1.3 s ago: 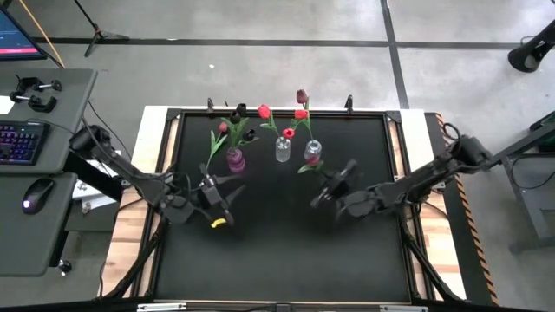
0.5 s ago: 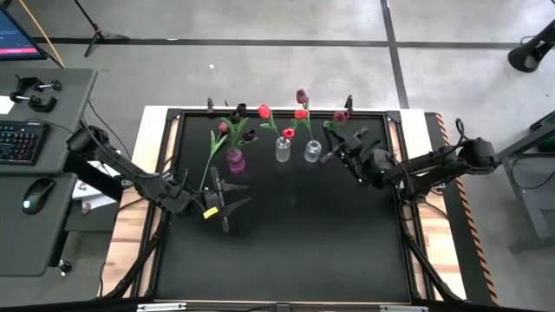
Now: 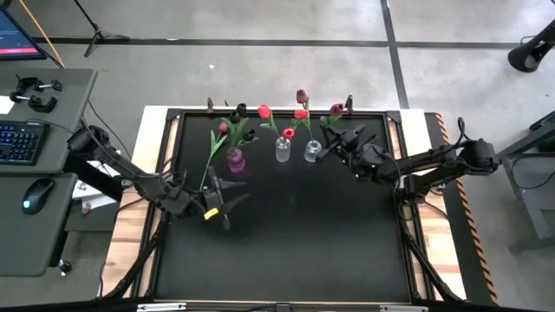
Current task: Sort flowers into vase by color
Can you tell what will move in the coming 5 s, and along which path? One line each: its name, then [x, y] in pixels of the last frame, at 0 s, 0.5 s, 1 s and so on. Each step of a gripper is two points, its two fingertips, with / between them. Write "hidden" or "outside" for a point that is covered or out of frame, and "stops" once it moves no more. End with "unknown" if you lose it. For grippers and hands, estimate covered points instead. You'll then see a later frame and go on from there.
dusty pink tulip: [325, 127] [327, 132] [328, 137] [330, 142] stops
left gripper: [250, 194]/[247, 183] [248, 189]/[244, 178] [246, 184]/[241, 173] [244, 179]/[238, 168] [240, 175]/[234, 167] [226, 161]/[217, 153] [232, 157]/[220, 148] [233, 150]/[224, 142] [231, 151]/[223, 144] [223, 150]/[215, 146] [213, 150]/[206, 144]
right gripper: [321, 127]/[323, 126] [322, 133]/[329, 129] [324, 138]/[335, 133] [325, 144]/[341, 137] [326, 166]/[336, 152] [323, 168]/[334, 156] [317, 170]/[328, 160] stops

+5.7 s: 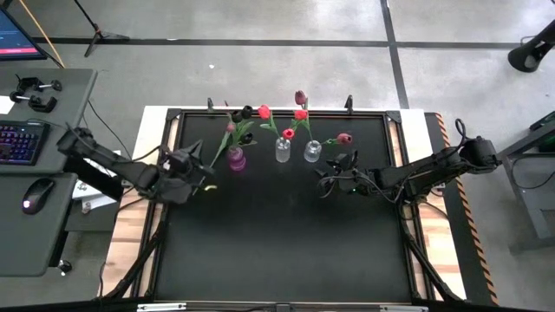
dusty pink tulip: [217, 156] [213, 155] [213, 155] [213, 155] [213, 155] [213, 155] [219, 153] [212, 144] stops
left gripper: [202, 140]/[196, 143] [218, 153]/[206, 154] [211, 166]/[199, 160] [215, 166]/[202, 159] [217, 164]/[205, 157] [219, 163]/[206, 156] [217, 159]/[206, 154] [212, 157]/[200, 151] [209, 159]/[197, 153] [213, 158]/[200, 151] [220, 148]/[208, 141]

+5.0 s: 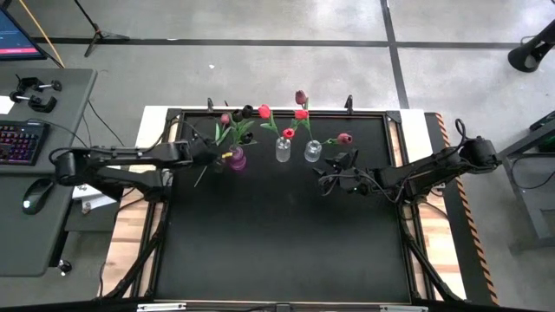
dusty pink tulip: [213, 148] [213, 148] [214, 148] [211, 137] [204, 110] [219, 147] [238, 200] [270, 203] [278, 202] stops
left gripper: [220, 148]/[208, 141] [222, 145]/[212, 140] [220, 142]/[215, 140] [216, 136]/[213, 134] [207, 122]/[204, 121] [219, 157]/[218, 155] [237, 204]/[237, 201] [265, 206]/[265, 205] [275, 207]/[275, 205] stops
right gripper: [311, 166]/[323, 159] [311, 167]/[323, 159] [311, 167]/[323, 159] [311, 167]/[323, 159] [311, 167]/[323, 159] [310, 171]/[319, 161] [307, 175]/[316, 163] [305, 201]/[304, 181] [290, 217]/[293, 194] [272, 219]/[277, 198] [275, 217]/[280, 198]

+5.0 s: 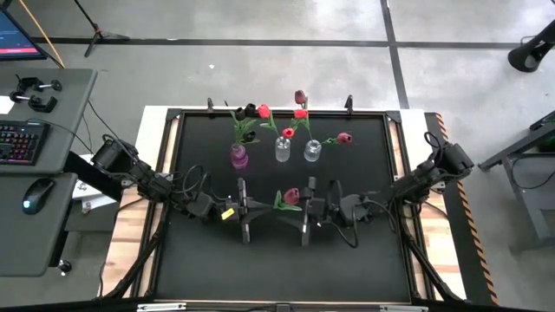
dusty pink tulip: [330, 142] [330, 142] [330, 142] [330, 142] [330, 142] [331, 139] [333, 136] [335, 136] stops
dusty pink tulip: [279, 206] [280, 205] [281, 203] [285, 201] [314, 198] [317, 171] [313, 143] [314, 135] [316, 122] [310, 122] [308, 122]
left gripper: [275, 208]/[275, 206] [275, 208]/[275, 206] [277, 206]/[277, 204] [276, 204]/[273, 196] [261, 203]/[258, 189] [257, 211]/[258, 195] [257, 217]/[261, 202] [253, 209]/[257, 193] [253, 206]/[256, 189] stops
right gripper: [275, 217]/[280, 198] [274, 211]/[277, 202] [275, 206]/[276, 204] [280, 203]/[281, 200] [311, 194]/[312, 192] [313, 165]/[316, 163] [309, 138]/[311, 136] [311, 134]/[313, 132] [314, 127]/[318, 124] [311, 133]/[319, 124] [310, 136]/[320, 124]

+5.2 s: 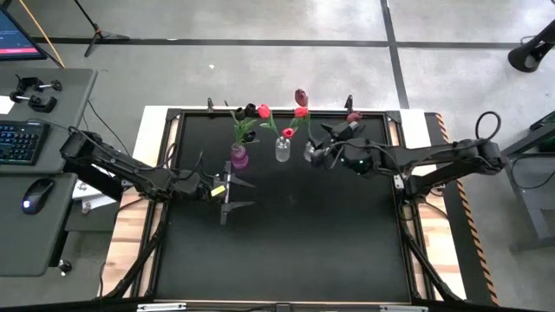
left gripper: [256, 203]/[256, 186] [256, 201]/[256, 184] [255, 193]/[255, 183] [249, 185]/[249, 182] [240, 185]/[240, 183] [238, 185]/[238, 183] [236, 185]/[236, 183] [234, 184]/[234, 182] [230, 182]/[230, 180] [227, 180]/[227, 178] [222, 177]/[222, 176]
right gripper: [310, 137]/[321, 124] [312, 169]/[320, 160] [314, 192]/[318, 187] [318, 200]/[318, 198] [324, 201]/[324, 198] [331, 192]/[331, 189] [338, 182]/[338, 180] [343, 177]/[343, 175] [345, 178]/[345, 176] stops

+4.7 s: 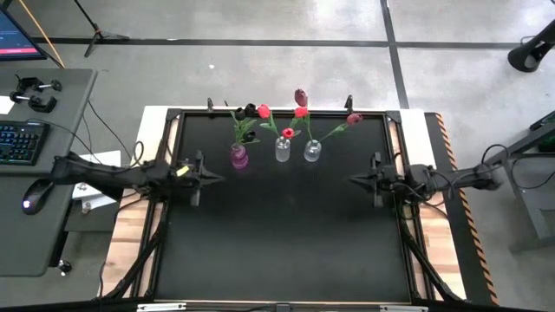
left gripper: [225, 179]/[225, 178] [220, 176]/[220, 174] [214, 172]/[214, 171] [208, 169]/[208, 167] [215, 177]/[215, 175] [217, 181]/[217, 179] stops

